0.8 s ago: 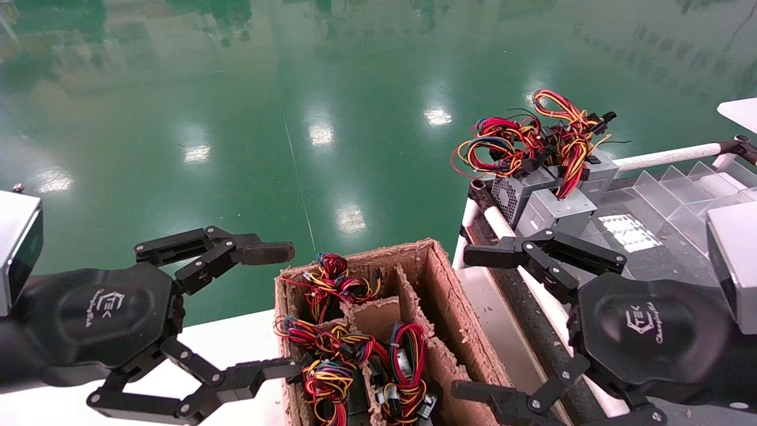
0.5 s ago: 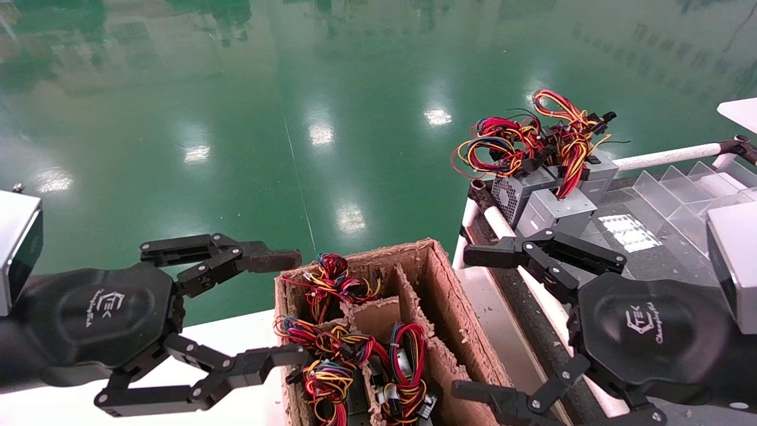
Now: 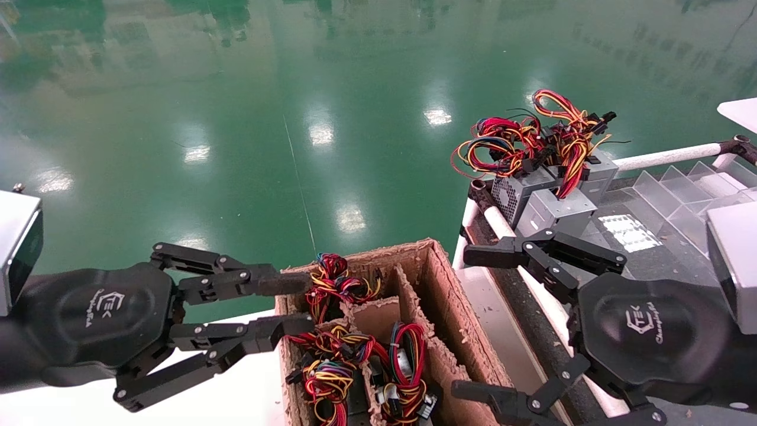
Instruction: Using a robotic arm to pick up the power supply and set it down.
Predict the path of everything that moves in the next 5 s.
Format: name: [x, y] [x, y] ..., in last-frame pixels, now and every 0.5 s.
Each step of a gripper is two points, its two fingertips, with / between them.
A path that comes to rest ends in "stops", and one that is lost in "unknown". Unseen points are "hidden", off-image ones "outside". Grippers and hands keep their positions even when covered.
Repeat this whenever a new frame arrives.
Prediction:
grey power supply with coloured cables: [335, 400] [335, 400] [335, 400] [335, 400] [335, 400] [335, 400] [335, 400] [336, 398] [340, 391] [344, 383] [419, 327]
robot's left gripper: [310, 330]/[309, 278] [313, 309]/[313, 296] [313, 310]/[313, 295] [309, 331]/[308, 277] [297, 359]/[297, 256] [289, 373]/[290, 248] stops
robot's right gripper: [456, 385]/[463, 280] [456, 385]/[463, 280] [455, 379]/[463, 277] [421, 373]/[435, 291] [351, 414]/[369, 340] outside/[339, 377] outside/[335, 382] [319, 422]/[329, 390] [323, 406]/[326, 396] [340, 348]/[342, 344] [413, 238]/[415, 234]

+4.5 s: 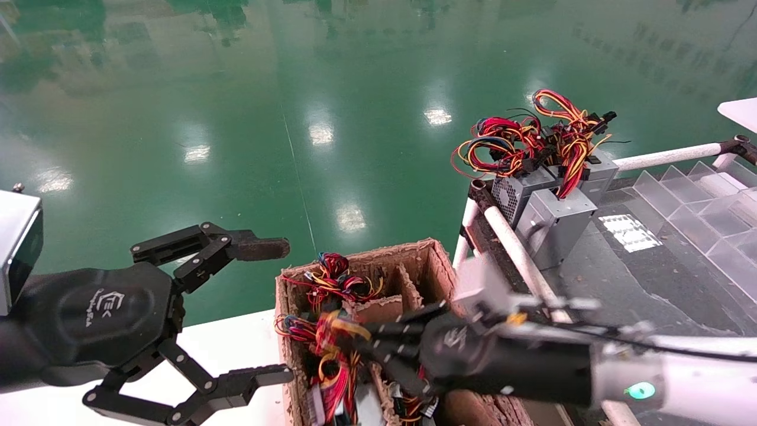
grey power supply with coloured cables: [344, 383] [419, 327] [493, 271] [568, 215] [590, 220] [657, 217] [669, 218] [611, 221] [603, 214] [595, 207] [590, 203]
robot's right gripper: [340, 348]/[342, 344] [413, 238]/[415, 234] [530, 145]/[531, 142] [619, 135]/[621, 133] [666, 135]/[668, 133] [699, 137]/[701, 135] [683, 147]/[685, 145] [635, 139]/[637, 138] [610, 121]/[612, 119] [590, 122]/[592, 120] [585, 125]/[591, 122]

